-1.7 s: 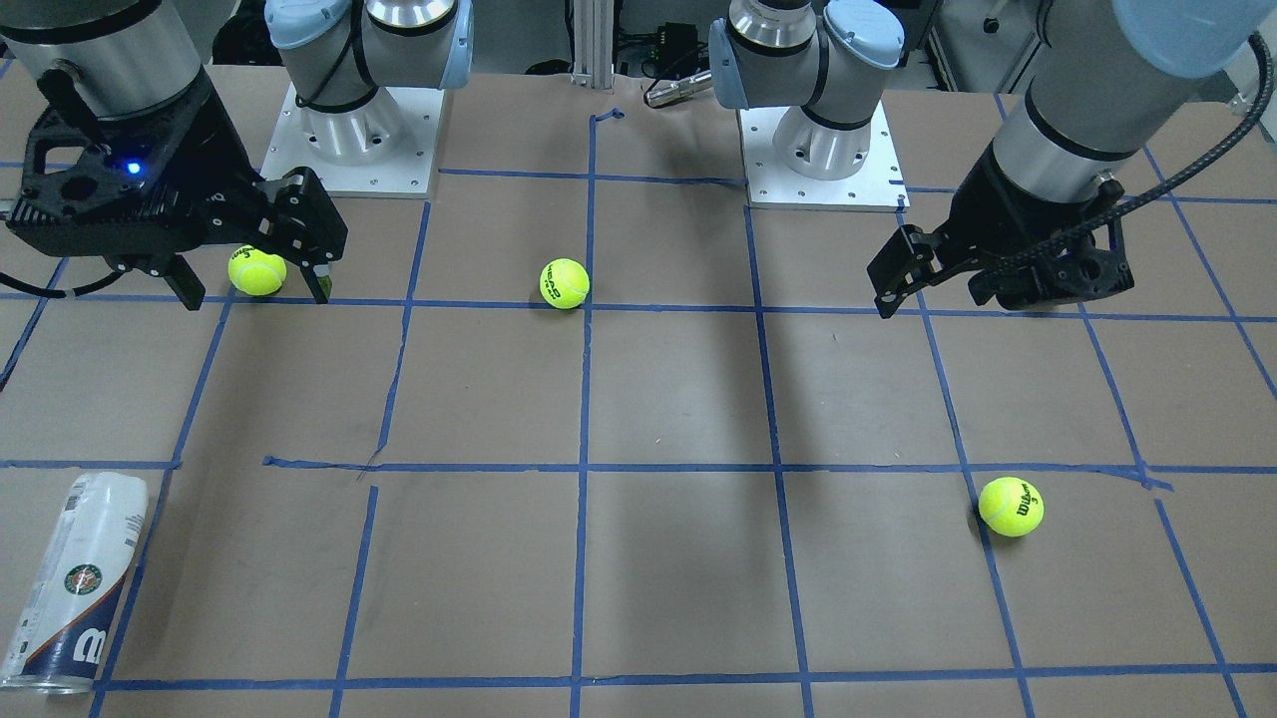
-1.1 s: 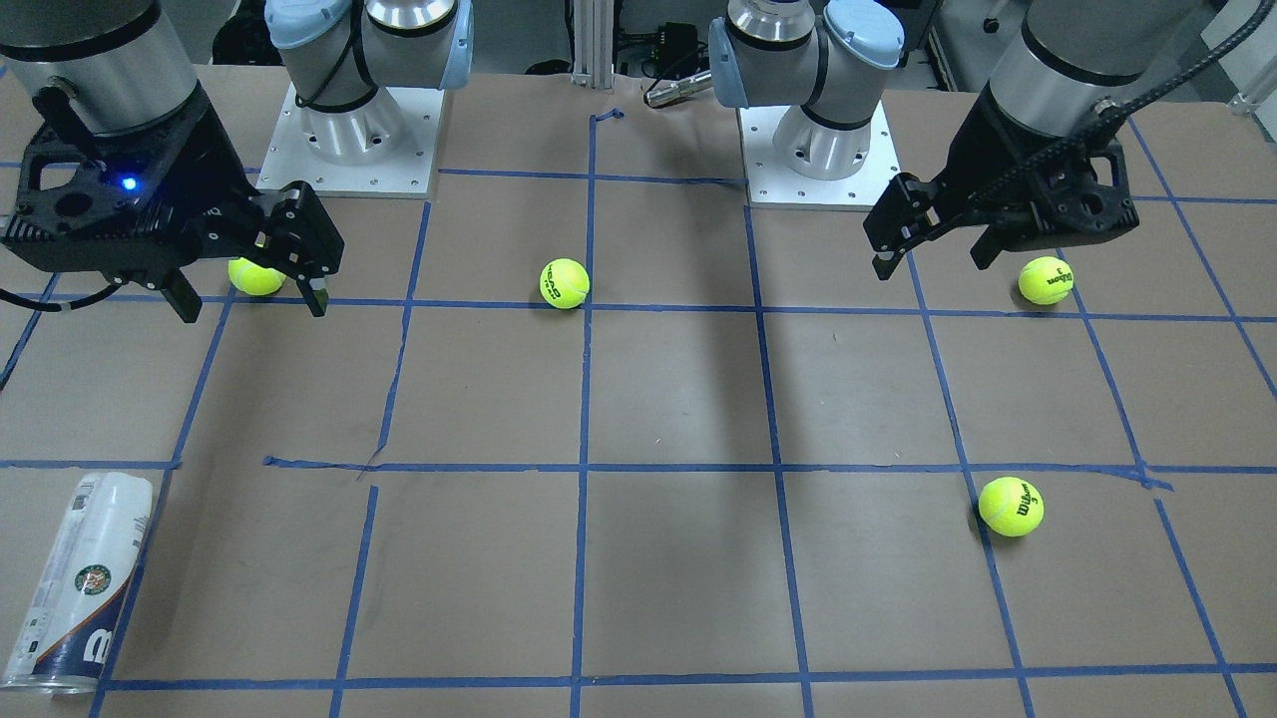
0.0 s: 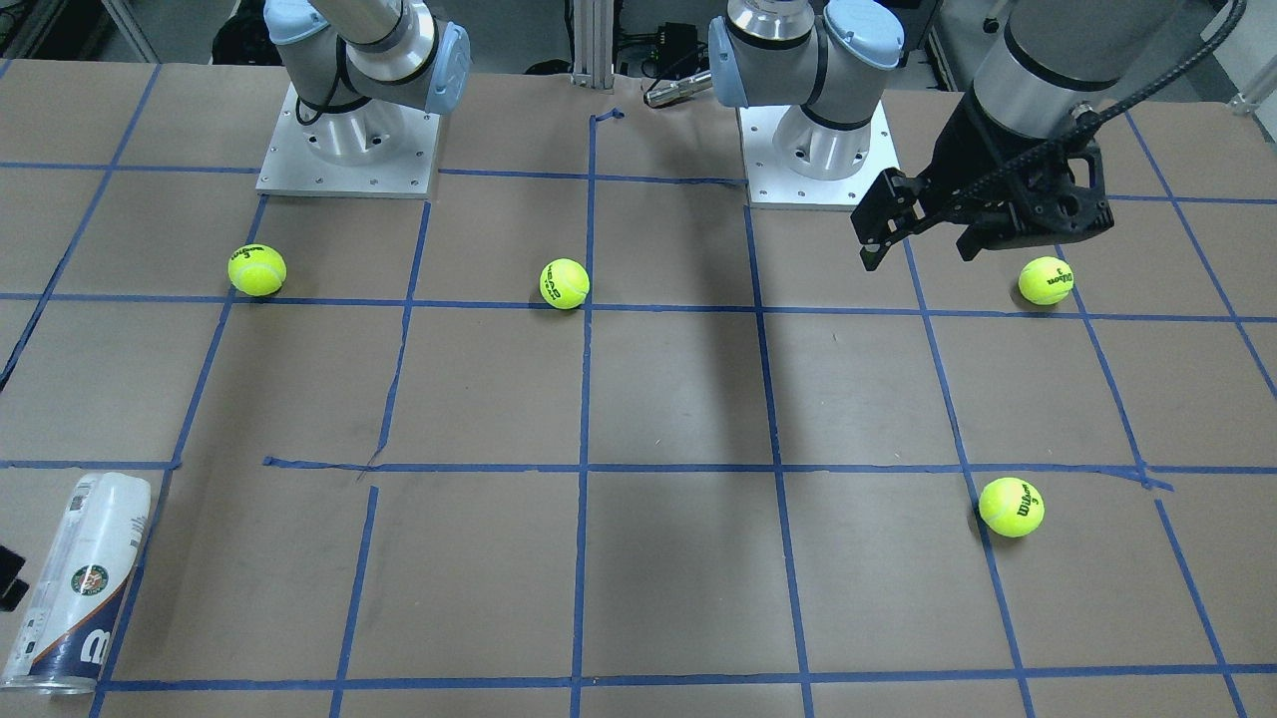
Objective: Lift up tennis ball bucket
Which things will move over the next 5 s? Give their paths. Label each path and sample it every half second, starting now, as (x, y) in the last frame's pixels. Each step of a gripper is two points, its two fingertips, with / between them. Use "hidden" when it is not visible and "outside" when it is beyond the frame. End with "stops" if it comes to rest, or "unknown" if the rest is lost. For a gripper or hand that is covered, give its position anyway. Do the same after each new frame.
clear tennis ball can with white and blue label: (80, 580) (80, 580) (80, 580) (80, 580) (78, 573) (75, 555) (131, 523) (247, 475) (356, 460) (460, 468) (563, 477)
robot's right gripper: (11, 606)/outside (27, 678)/outside (74, 685)/outside (101, 693)/(14, 691) (100, 690)/(16, 689) (95, 671)/(21, 670) (114, 622)/(29, 630) (275, 566)/(185, 600) (452, 517)/(382, 572) (572, 495)/(537, 561) (670, 462)/(659, 524)

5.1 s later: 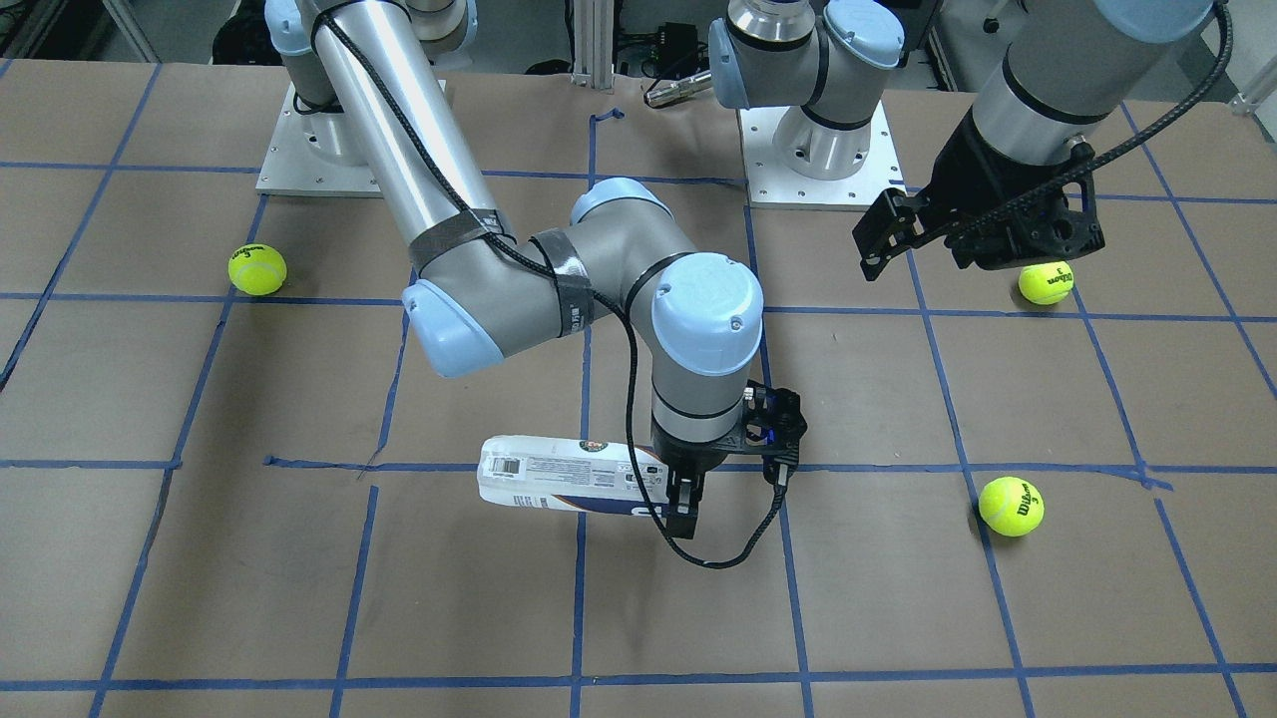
clear tennis ball can with white and blue label: (583, 479) (600, 484) (616, 490) (626, 493) (629, 494) (631, 494) (632, 495) (632, 495) (632, 495) (619, 495) (651, 503)
robot's left gripper: (954, 262)/(870, 274) (956, 261)/(872, 274) (956, 261)/(872, 274) (956, 262)/(872, 274) (961, 271)/(877, 283) (938, 328)/(858, 338) (841, 426)/(774, 425) (770, 493)/(714, 489) (709, 499)/(653, 491) (689, 497)/(652, 493) (709, 503)/(700, 504)
robot's right gripper: (681, 459)/(672, 520) (704, 463)/(702, 522) (704, 463)/(706, 520) (717, 457)/(715, 525) (685, 473)/(668, 549) (524, 461)/(466, 544) (414, 275)/(310, 333) (363, 213)/(239, 241) (287, 243)/(160, 259) (265, 243)/(140, 253) (296, 237)/(175, 240)

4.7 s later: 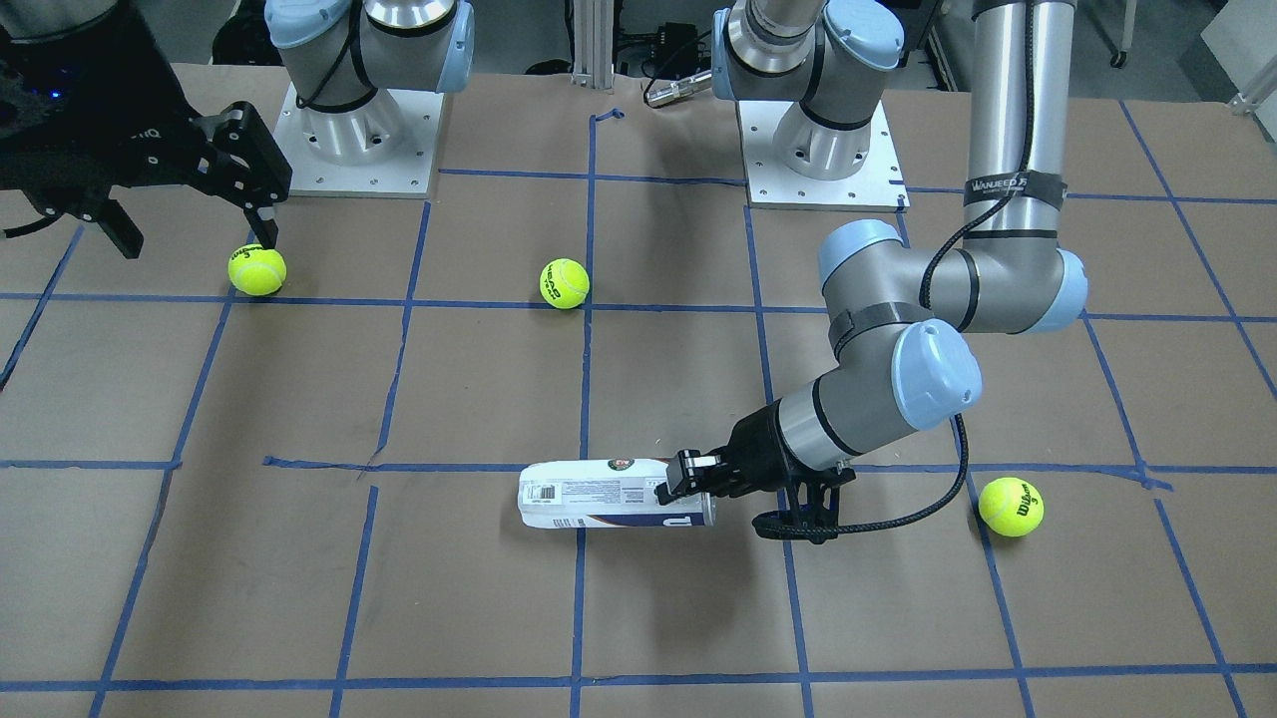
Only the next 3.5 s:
clear tennis ball can with white and blue label: (615, 495) (671, 507) (728, 519) (766, 528) (751, 527) stops
robot's left gripper: (681, 497)/(660, 497) (739, 500)/(734, 501) (787, 504)/(781, 505) (745, 531)/(739, 531) (723, 528)/(715, 528) (727, 515)/(685, 518) (766, 457)/(662, 461) (843, 400)/(737, 408)
robot's right gripper: (269, 240)/(144, 248) (312, 236)/(192, 237) (325, 241)/(208, 243) stops

